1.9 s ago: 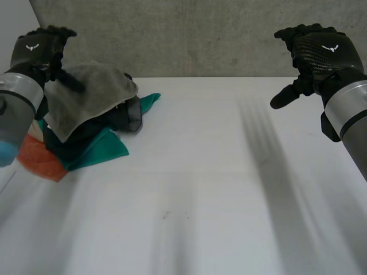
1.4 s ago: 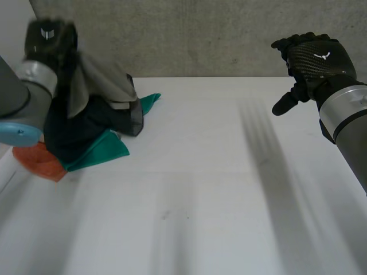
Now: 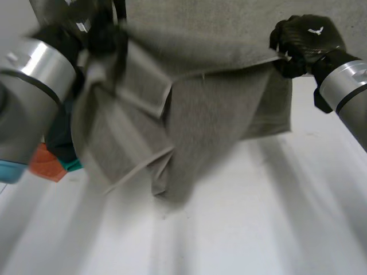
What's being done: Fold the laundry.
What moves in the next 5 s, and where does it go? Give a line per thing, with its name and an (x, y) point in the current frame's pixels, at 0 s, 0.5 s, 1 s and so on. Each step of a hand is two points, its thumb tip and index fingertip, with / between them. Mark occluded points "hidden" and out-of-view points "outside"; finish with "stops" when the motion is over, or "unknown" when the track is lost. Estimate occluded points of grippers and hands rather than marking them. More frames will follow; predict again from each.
grey towel: (175, 106) (176, 162) (173, 166) (166, 162) (173, 126) (196, 114) (205, 129) (203, 141) (201, 154) (196, 151) (196, 149)
left robot hand: (118, 43)/(123, 26) (129, 111)/(136, 97) (126, 117)/(133, 105) (117, 117)/(123, 105) (101, 101)/(105, 89) (111, 87)/(115, 76) (126, 98)/(133, 82) (130, 121)/(140, 95) (135, 143)/(147, 108) (140, 194)/(153, 164) (155, 184)/(166, 164)
right robot hand: (280, 68)/(275, 53) (261, 157)/(246, 115) (268, 181)/(252, 143) (259, 164)/(247, 136) (304, 96)/(295, 78) (331, 69)/(324, 57) (321, 95)/(313, 83) (310, 125)/(301, 111) (300, 155)/(290, 139) stops

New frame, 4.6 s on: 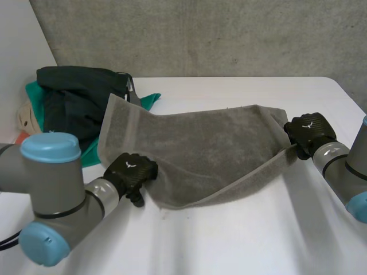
grey towel: (195, 150) (196, 149) (227, 125) (237, 111) (224, 74) (218, 130) (226, 177) (247, 56) (268, 85) (275, 117) (278, 137)
left robot hand: (140, 204)/(155, 175) (159, 180)/(168, 161) (120, 135)/(128, 120) (108, 143)/(118, 129) outside (127, 175)/(142, 158) (126, 182)/(140, 166) outside (146, 95)/(158, 57) (167, 119)/(177, 90) (192, 149)/(200, 131)
right robot hand: (300, 156)/(290, 140) (300, 157)/(290, 141) (353, 93)/(350, 74) (366, 106)/(362, 93) outside (320, 157)/(309, 142) (348, 177)/(335, 164) outside (311, 73)/(304, 56) outside outside

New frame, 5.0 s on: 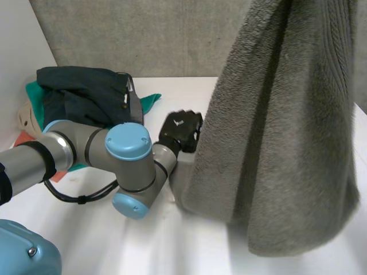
grey towel: (278, 137) (255, 143) (258, 146) (238, 145) (228, 112) (222, 33) (216, 139) (225, 174) (218, 162) (225, 162) (245, 164)
left robot hand: (192, 149)/(200, 131) (144, 134)/(153, 101) (162, 201)/(171, 166) (116, 145)/(123, 125) (98, 78)/(104, 67) (95, 34)/(101, 29) (119, 159)/(128, 146) (122, 162)/(131, 147) (133, 126)/(138, 107) (125, 128)/(133, 105) (123, 133)/(131, 112)
right robot hand: outside outside outside outside (361, 109)/(351, 92) outside (330, 152)/(319, 138) (348, 165)/(336, 150) (319, 133)/(306, 107) (343, 151)/(327, 119) (352, 133)/(340, 110)

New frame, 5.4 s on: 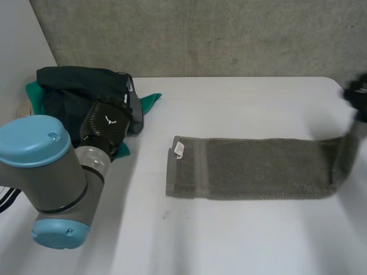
grey towel: (261, 166) (227, 168) (227, 168) (205, 168) (206, 172) (203, 174) (198, 174) (203, 165) (261, 130) (334, 116) (349, 119)
left robot hand: (122, 137)/(130, 117) (119, 136)/(129, 117) (172, 129)/(183, 109) (143, 123)/(156, 101) (195, 157)/(208, 105) (182, 164)/(196, 110) (192, 165)/(220, 106) (208, 162)/(250, 98) (209, 155)/(255, 89) (219, 156)/(269, 87) (223, 154)/(274, 81)
right robot hand: (360, 117)/(350, 102) (161, 175)/(154, 160) (298, 192)/(283, 171) (179, 178)/(167, 164) (236, 167)/(227, 116) (249, 174)/(240, 125) (233, 193)/(229, 144) (219, 194)/(221, 153) (276, 131)/(276, 111) (349, 124)/(351, 108) outside

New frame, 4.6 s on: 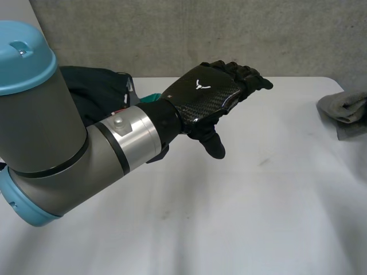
grey towel: (348, 113) (350, 121) stops
black shorts: (88, 109) (88, 109) (88, 109) (114, 84) (182, 159) (200, 176) (203, 172) (206, 168) (226, 179) (226, 184) (231, 187)
left robot hand: (221, 156)/(271, 87) (223, 153)/(274, 80) (80, 79)/(96, 50) (122, 65)/(134, 47) (187, 159)/(212, 124) (179, 163)/(200, 129) (151, 137)/(164, 112) (123, 111)/(128, 94) (147, 167)/(158, 121) (202, 256)/(216, 211) (223, 238)/(234, 212)
right robot hand: (364, 123)/(366, 108) outside (238, 158)/(224, 139) (286, 160)/(262, 112) (297, 160)/(281, 102) (296, 149)/(283, 100) (294, 136)/(281, 99) (293, 122)/(280, 99) (295, 119)/(283, 105) (284, 140)/(272, 126) (283, 147)/(271, 132)

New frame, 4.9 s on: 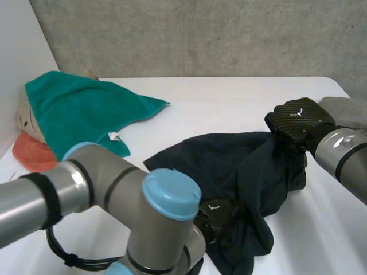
black shorts: (232, 186) (226, 188) (219, 190) (217, 186) (221, 182) (224, 180) (218, 137) (209, 80) (202, 42) (203, 101) (211, 178)
left robot hand: (231, 246)/(242, 221) (193, 205)/(204, 176) (155, 164)/(166, 132) (153, 211)/(163, 181) (163, 239)/(173, 211) (163, 220)/(172, 196) (127, 137)/(138, 115) (92, 60)/(104, 37) outside (146, 143)/(156, 123) (146, 230)/(160, 210)
right robot hand: (284, 146)/(272, 132) (279, 150)/(267, 135) (274, 153)/(261, 138) (273, 152)/(260, 135) (286, 149)/(264, 125) (291, 168)/(267, 144) (315, 125)/(298, 106) (341, 70)/(327, 52) outside (261, 137)/(252, 120) (295, 204)/(281, 187)

